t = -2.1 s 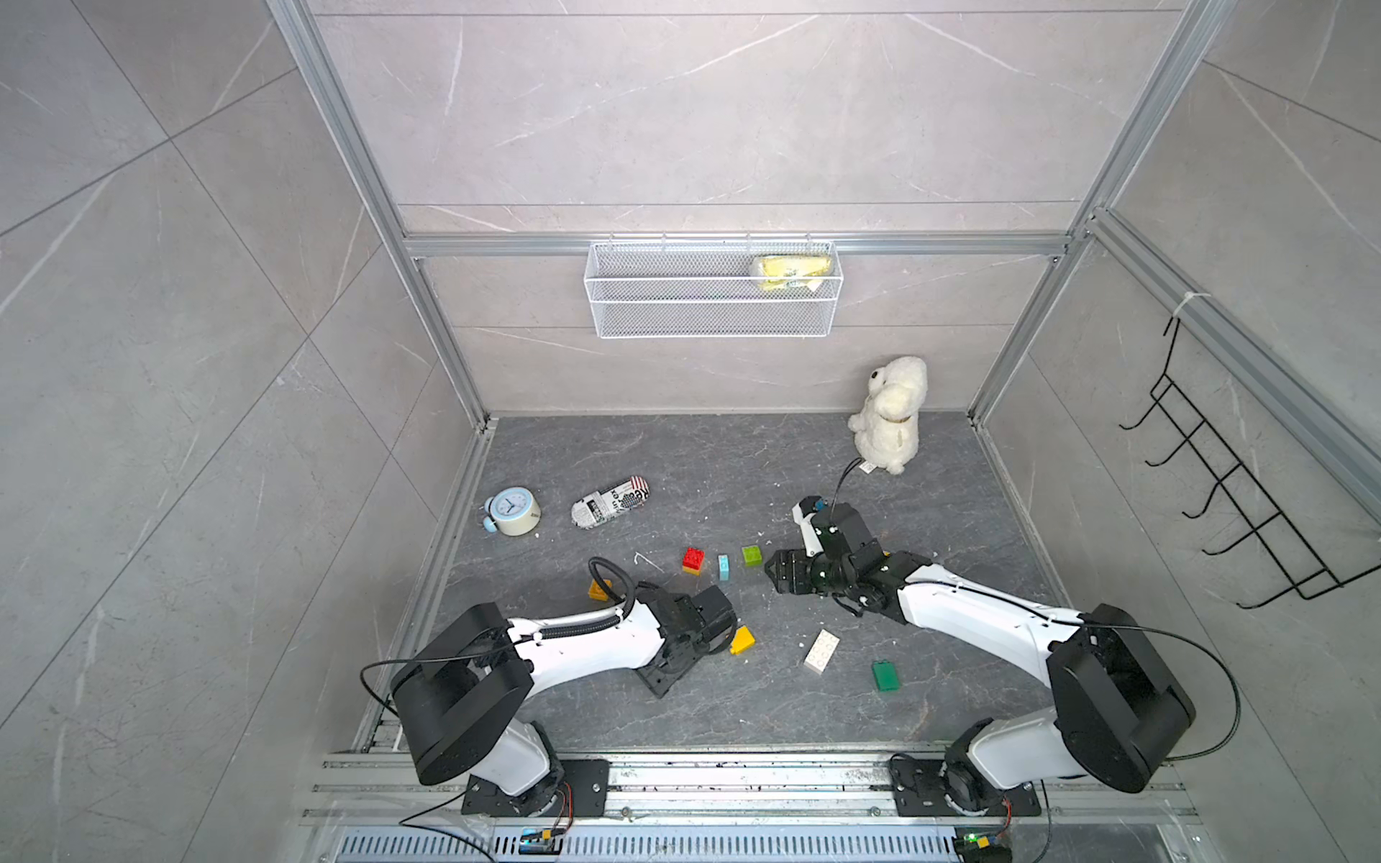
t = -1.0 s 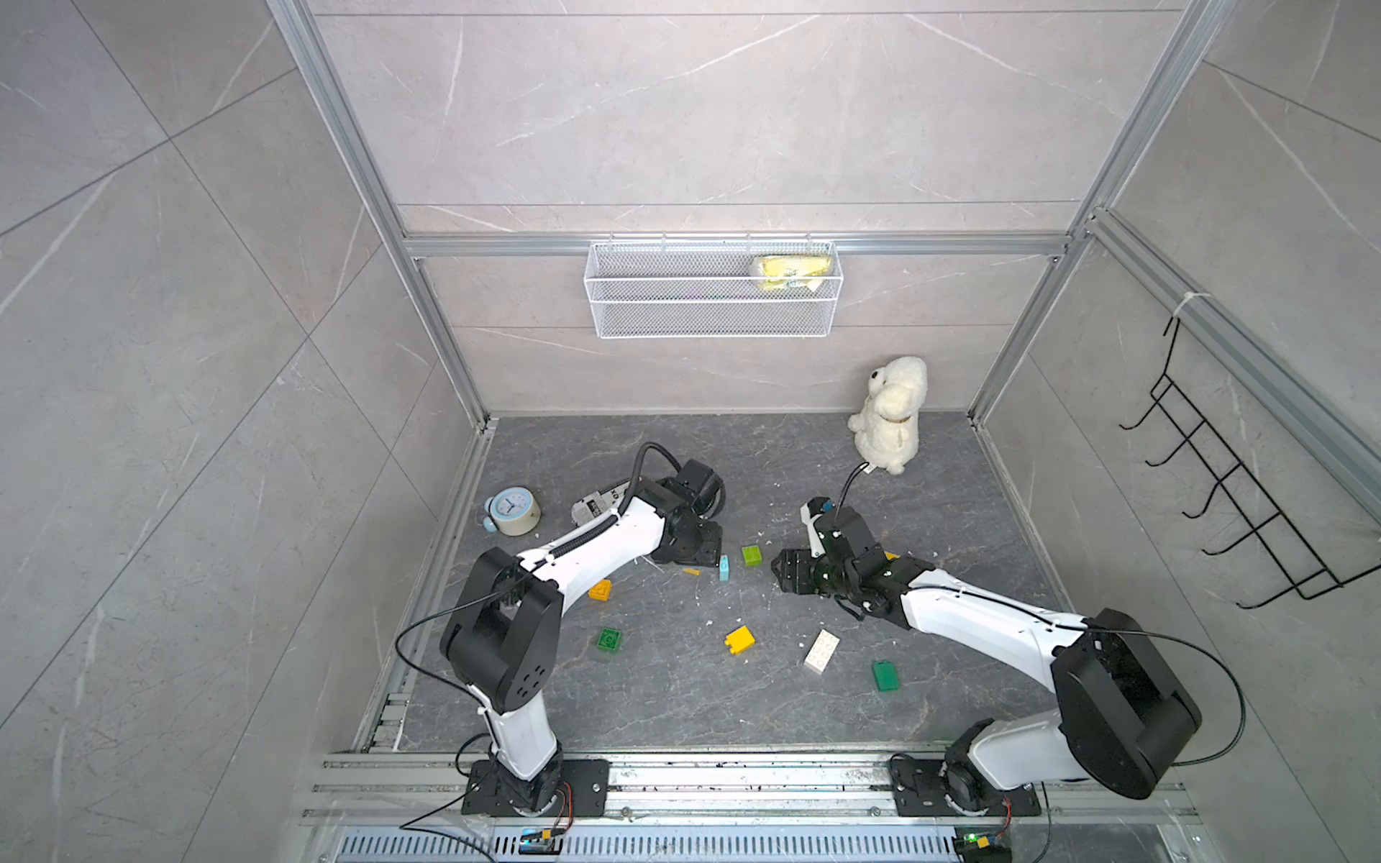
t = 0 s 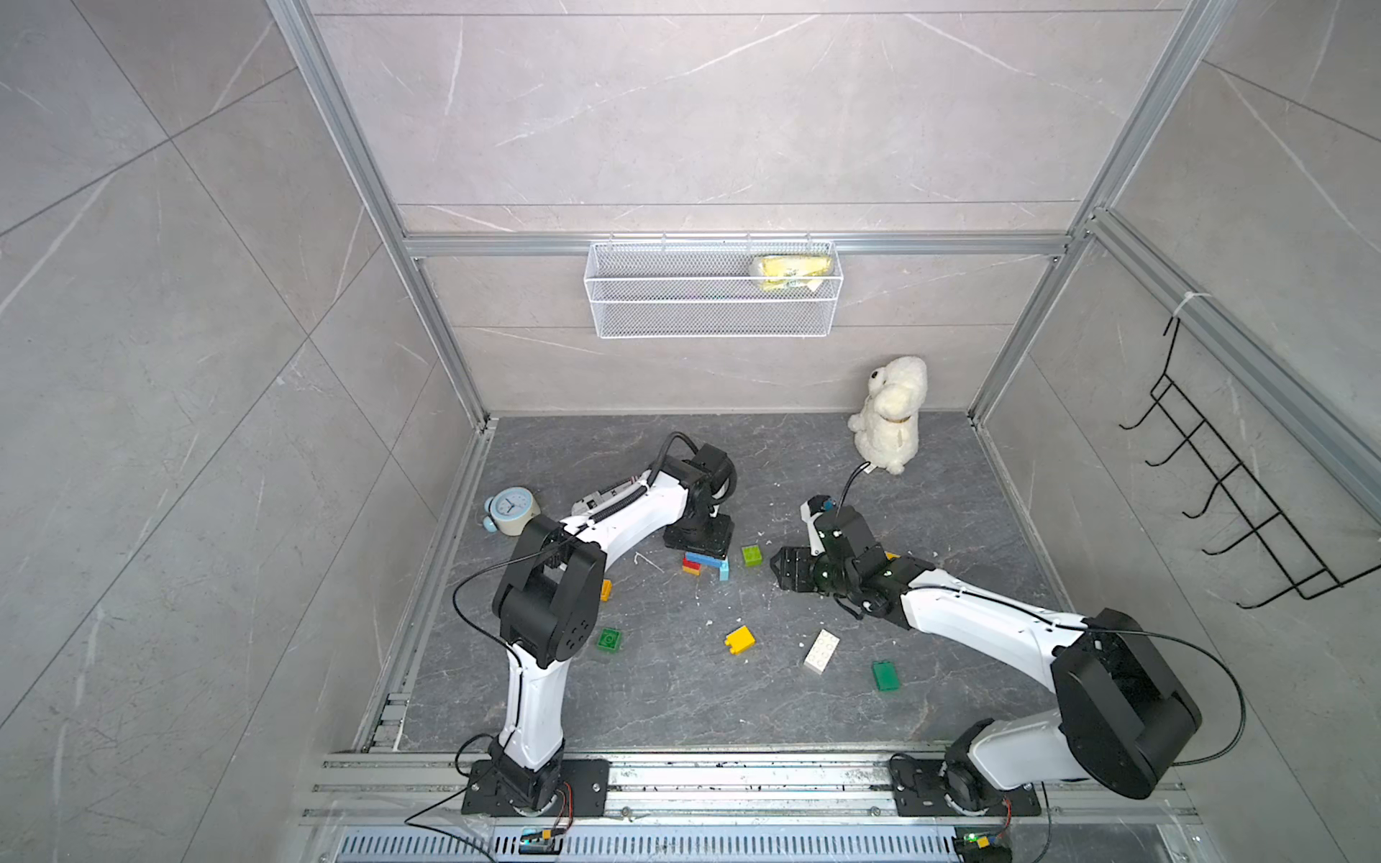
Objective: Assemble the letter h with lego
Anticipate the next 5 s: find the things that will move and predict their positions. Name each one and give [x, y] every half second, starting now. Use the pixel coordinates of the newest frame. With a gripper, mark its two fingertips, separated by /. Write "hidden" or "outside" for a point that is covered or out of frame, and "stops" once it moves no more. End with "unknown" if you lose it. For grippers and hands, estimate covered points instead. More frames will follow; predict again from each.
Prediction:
robot's right gripper: [772, 563]/[805, 563] [771, 563]/[805, 563] [771, 563]/[805, 563] [771, 564]/[804, 564] [771, 564]/[804, 564] [770, 564]/[804, 564] [770, 564]/[804, 564] [770, 565]/[803, 564] [763, 573]/[785, 573] [744, 573]/[751, 573] [731, 566]/[736, 566]

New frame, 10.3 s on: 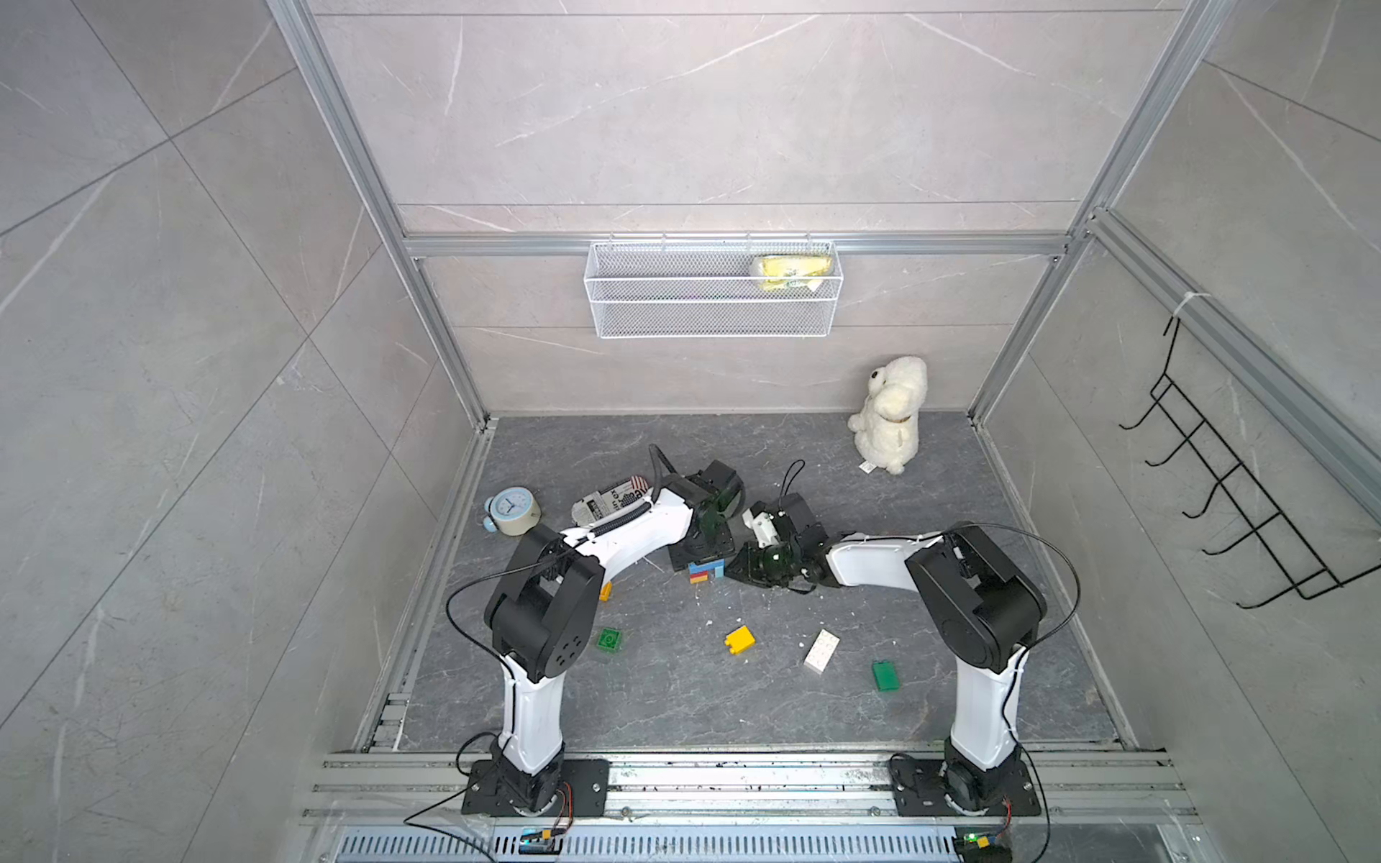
orange-yellow square lego brick: [600, 589] [600, 589] hidden hidden hidden [600, 589] hidden [606, 588] [636, 586] [666, 584] [707, 567]
robot's left gripper: [688, 562]/[720, 553] [687, 562]/[720, 554] [689, 562]/[722, 556] [691, 564]/[724, 558] [680, 565]/[731, 556] [624, 585]/[676, 567] [580, 609]/[621, 591] [582, 595]/[619, 583] [591, 590]/[612, 585] [617, 596]/[634, 588] [712, 555]/[723, 543]
robot's right gripper: [725, 573]/[730, 574] [725, 573]/[730, 574] [725, 572]/[731, 573] [732, 572]/[739, 574] [732, 565]/[748, 568] [757, 551]/[778, 555] [766, 546]/[786, 549] [767, 542]/[787, 545] [767, 543]/[786, 545] [760, 548]/[778, 549] [735, 557]/[745, 555]

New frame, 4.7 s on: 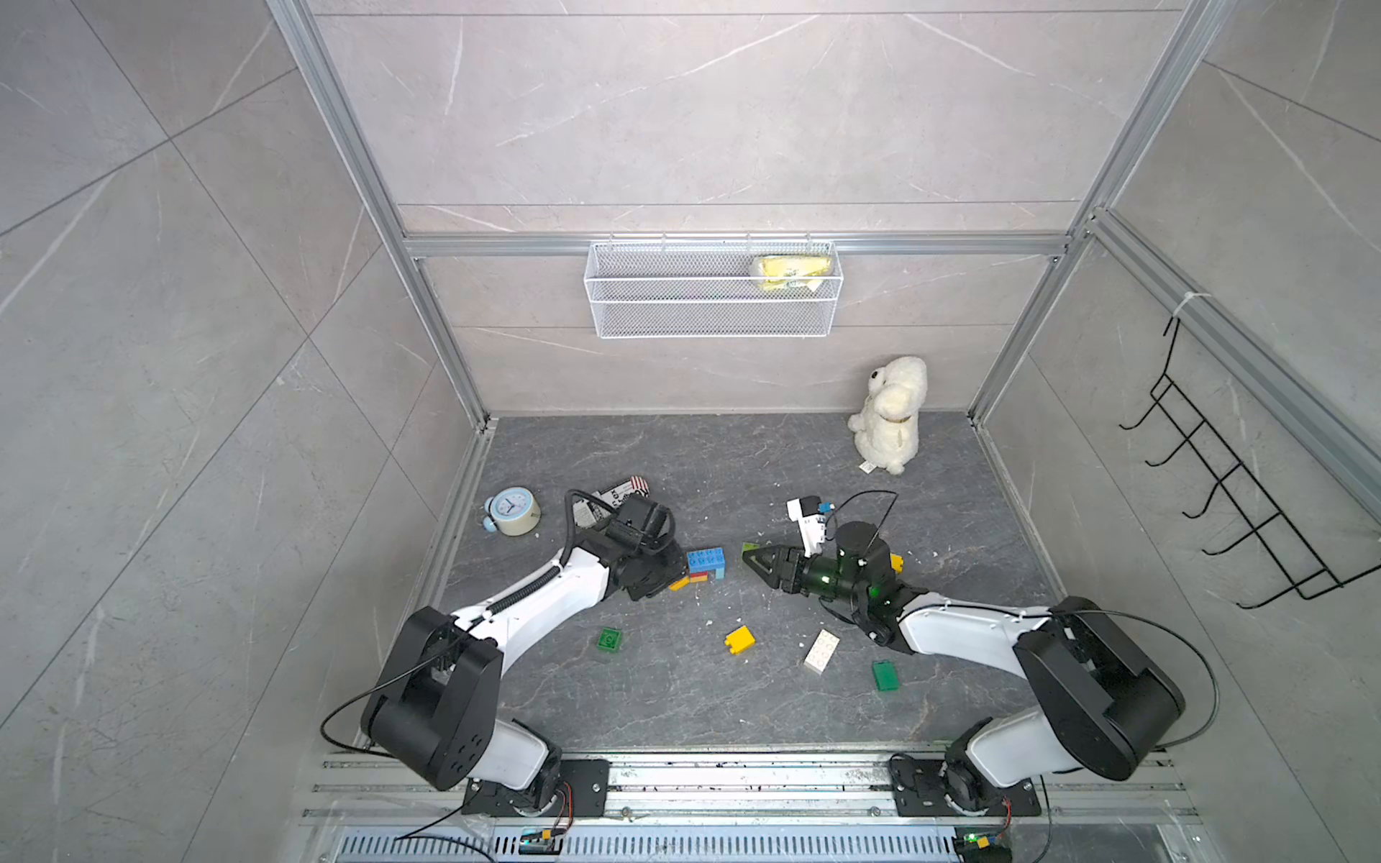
orange-yellow square lego brick: [678, 583] [726, 557] [746, 556] [764, 541] hidden hidden hidden [809, 572] hidden hidden [809, 570]
robot's left gripper: [669, 577]/[684, 567] [722, 551]/[732, 537] [745, 557]/[756, 544] [732, 569]/[762, 537] [635, 575]/[675, 552] [629, 586]/[670, 568] [631, 585]/[672, 567] [635, 588]/[676, 570] [653, 589]/[698, 581] [760, 560]/[807, 568] [796, 550]/[835, 556]
robot's right gripper: [743, 555]/[756, 555] [735, 557]/[744, 556] [742, 558]/[751, 556] [752, 554]/[763, 551] [797, 549]/[810, 545] [814, 559]/[824, 551] [807, 568]/[818, 558] [797, 576]/[818, 559] [821, 557]/[856, 559] [875, 567]/[903, 586] [878, 570]/[902, 590]

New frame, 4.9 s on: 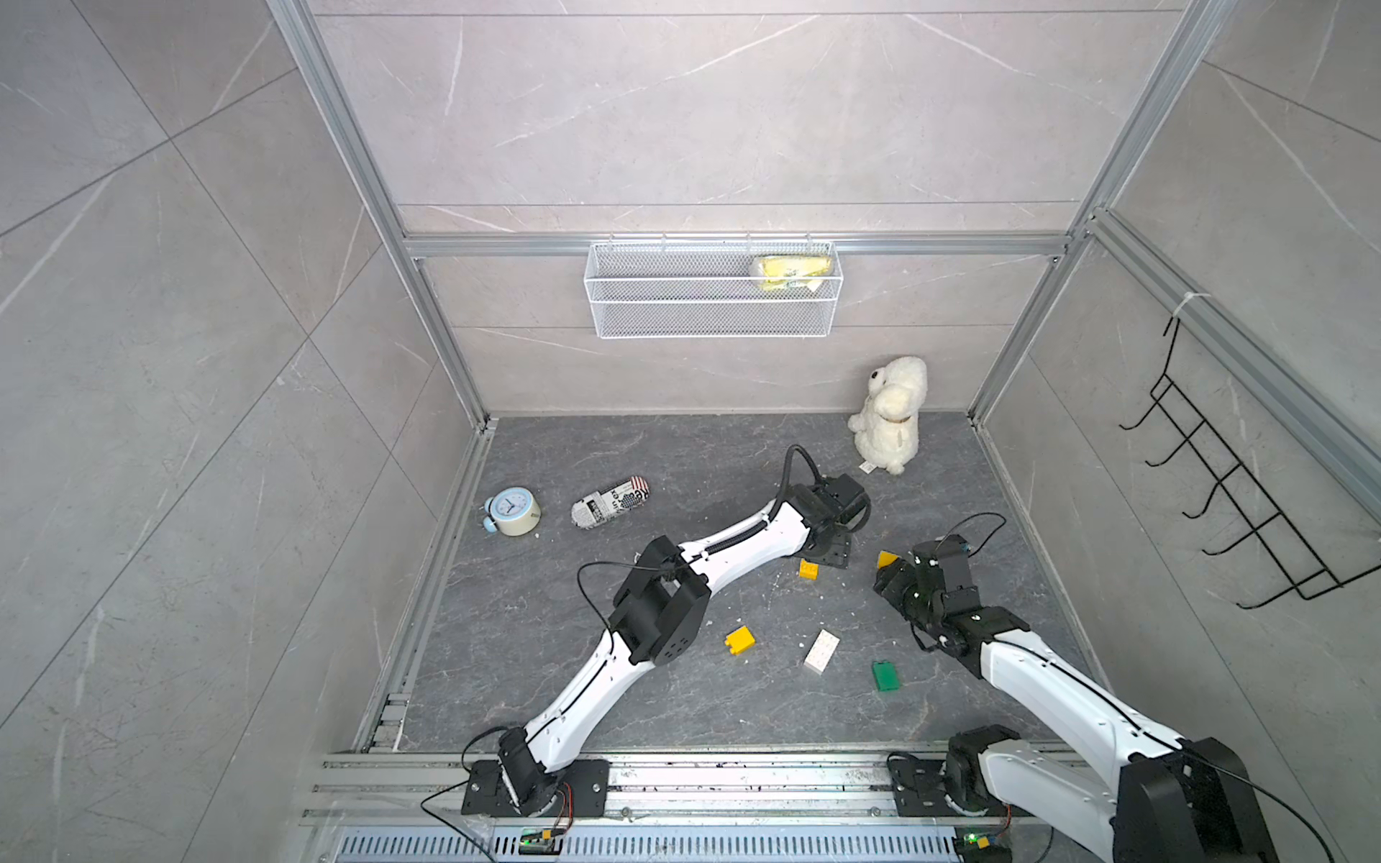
orange-yellow square lego brick: [809, 570] [809, 570] [805, 570] hidden [742, 539] [746, 541] [747, 547] hidden hidden hidden hidden
robot's left gripper: [798, 548]/[837, 554] [791, 559]/[824, 565] [799, 566]/[815, 569] [781, 561]/[797, 564] [731, 536]/[747, 539] [744, 536]/[760, 538] [744, 544]/[760, 546] [748, 547]/[763, 551] [751, 547]/[767, 551] [755, 512]/[773, 512] [696, 559]/[714, 557]
robot's right gripper: [880, 571]/[904, 591] [876, 568]/[898, 588] [876, 569]/[896, 587] [868, 570]/[886, 586] [858, 570]/[875, 585] [855, 571]/[872, 586] [854, 572]/[871, 586] [854, 572]/[871, 586] [854, 572]/[871, 586] [851, 569]/[868, 583] [814, 573]/[831, 582]

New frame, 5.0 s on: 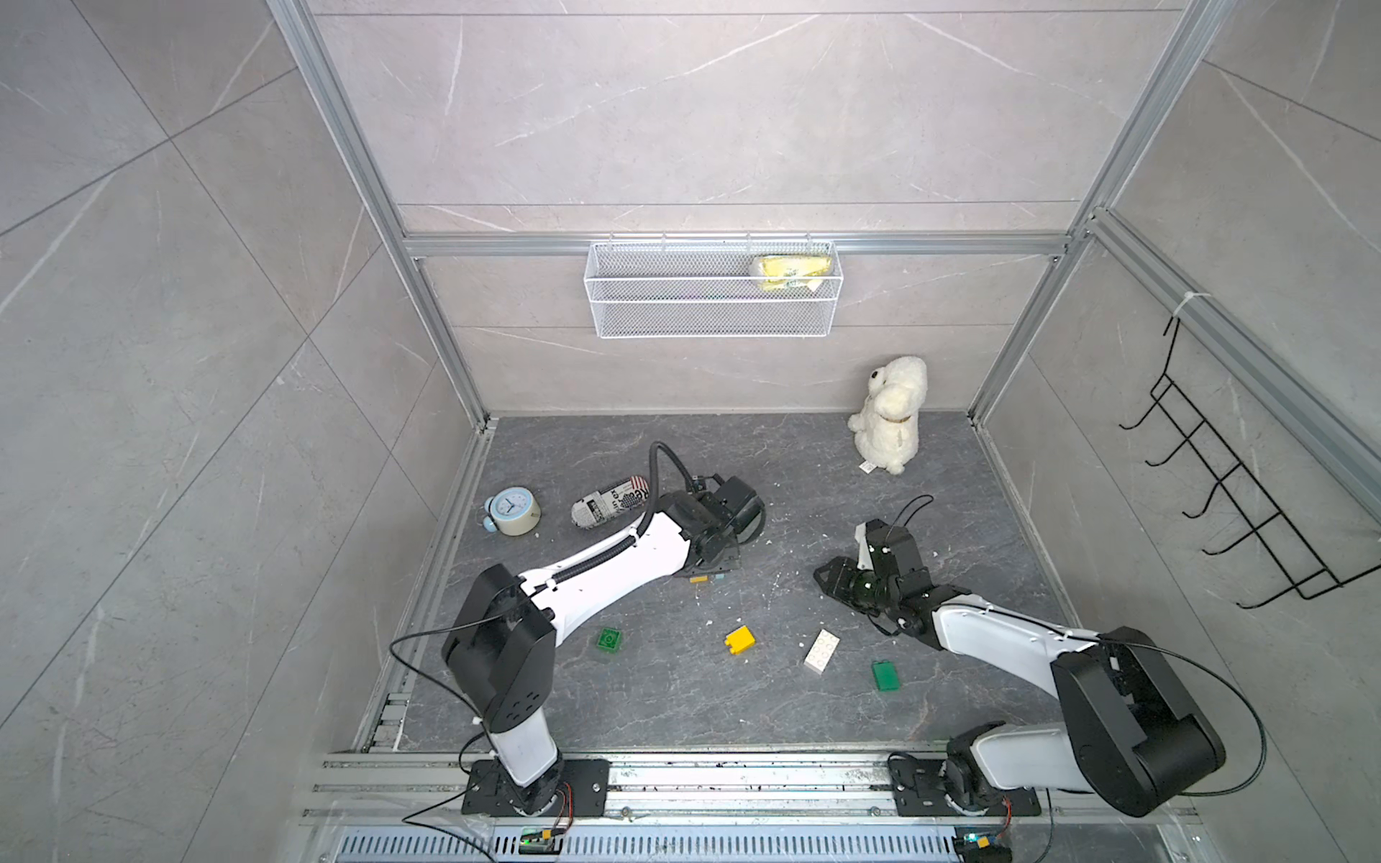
robot's left gripper: [696, 559]/[714, 557] [672, 559]/[690, 553] [689, 543]/[706, 538] [688, 550]/[705, 545] [687, 550]/[704, 547] [689, 550]/[706, 547] [687, 528]/[724, 521] [625, 605]/[669, 594] [588, 664]/[631, 649] [591, 650]/[630, 639] [605, 644]/[631, 639]
robot's right gripper: [814, 573]/[831, 582] [798, 576]/[816, 582] [794, 577]/[811, 583] [793, 577]/[811, 583] [793, 578]/[811, 583] [794, 579]/[813, 584] [793, 578]/[815, 584] [794, 573]/[816, 580] [786, 572]/[806, 577] stops

